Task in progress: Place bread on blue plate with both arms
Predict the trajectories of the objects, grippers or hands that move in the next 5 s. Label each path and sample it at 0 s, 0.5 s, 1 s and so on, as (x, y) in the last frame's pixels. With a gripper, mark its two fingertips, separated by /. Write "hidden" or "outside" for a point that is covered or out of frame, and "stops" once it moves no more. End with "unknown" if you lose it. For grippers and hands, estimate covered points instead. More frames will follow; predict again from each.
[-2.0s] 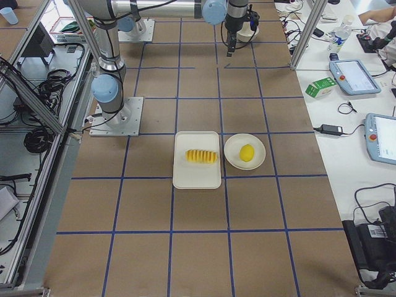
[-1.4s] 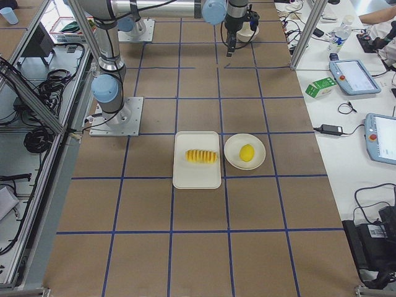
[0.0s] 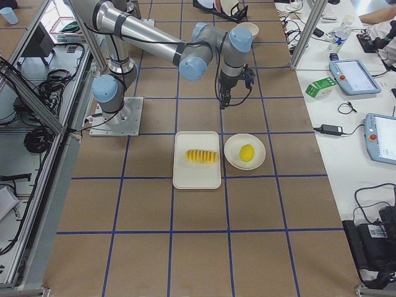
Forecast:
yellow ridged bread: (202, 156) (202, 156) (202, 156) (202, 156) (202, 156) (202, 155) (203, 155) (205, 153) (206, 151) (207, 149) (208, 141)
robot's right gripper: (222, 93)/(222, 108) (213, 122)/(214, 137) (203, 140)/(204, 156) (200, 146)/(201, 162) (197, 146)/(198, 162) (197, 147)/(198, 161) (198, 153)/(198, 156) (201, 153)/(201, 155) (202, 153)/(202, 155) (205, 150)/(205, 152) (205, 142)/(206, 144)

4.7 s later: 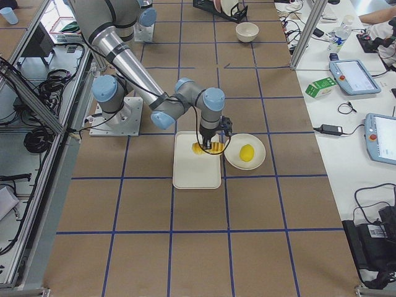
yellow ridged bread: (208, 148) (208, 135) (208, 122) (211, 110) (215, 100) (217, 88) (218, 75) (217, 65) (213, 62) stops
blue plate: hidden hidden hidden (217, 22) (216, 48) (216, 60) (217, 62) stops
robot's left gripper: outside outside outside (223, 17)/(223, 17) (220, 42)/(220, 42) (221, 53)/(221, 53) (226, 45)/(224, 49) (224, 24)/(221, 29) (215, 7)/(212, 14) outside/(211, 6) outside/(210, 4)
robot's right gripper: (205, 147)/(205, 149) (206, 137)/(206, 138) (205, 122)/(205, 124) (205, 110)/(205, 111) (212, 96)/(213, 97) (215, 86)/(215, 87) (216, 75)/(217, 76) (214, 61)/(214, 63) (211, 59)/(211, 60) (213, 56)/(212, 65) (226, 53)/(225, 66)

